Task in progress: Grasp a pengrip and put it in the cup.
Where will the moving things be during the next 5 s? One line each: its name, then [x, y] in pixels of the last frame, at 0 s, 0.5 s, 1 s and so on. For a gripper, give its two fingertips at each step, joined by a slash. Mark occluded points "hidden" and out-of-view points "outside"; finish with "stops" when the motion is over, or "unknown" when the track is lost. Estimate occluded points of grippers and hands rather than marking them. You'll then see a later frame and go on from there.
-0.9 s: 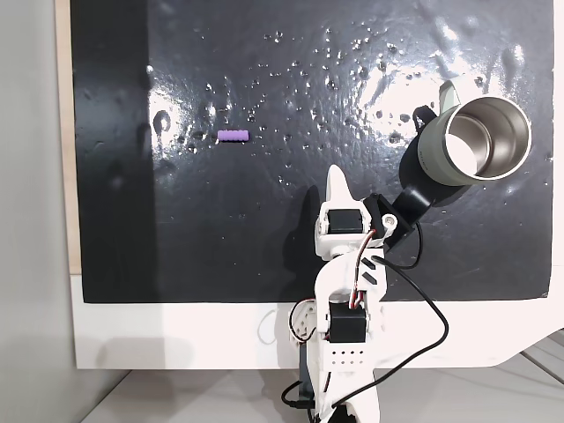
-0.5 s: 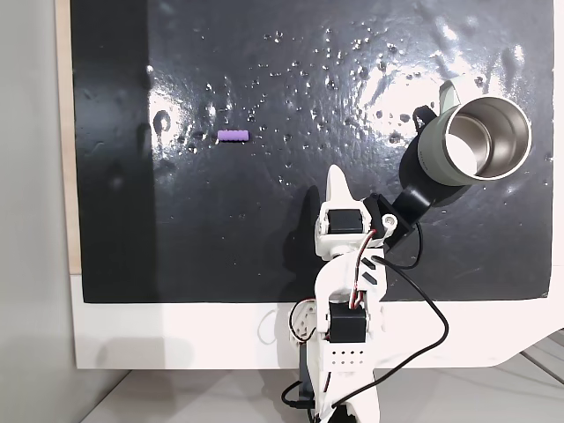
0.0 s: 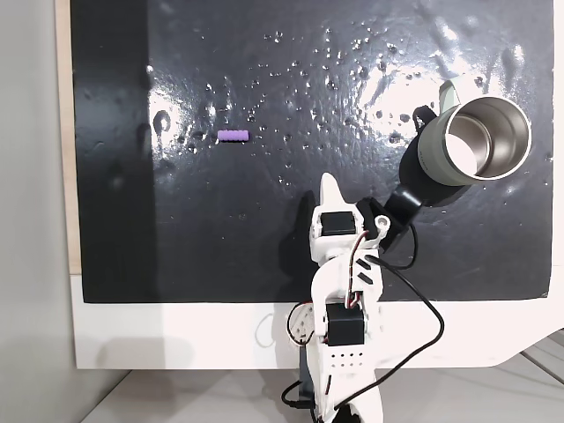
gripper: [330, 167]/[330, 167] [318, 155]/[327, 155] [278, 131]/[314, 134] [249, 122]/[284, 126] [230, 138]/[262, 138] [235, 136]/[265, 137] [234, 130]/[257, 131] [234, 132]/[235, 132] [208, 103]/[209, 103] [247, 66]/[249, 66] [420, 77]/[422, 77]

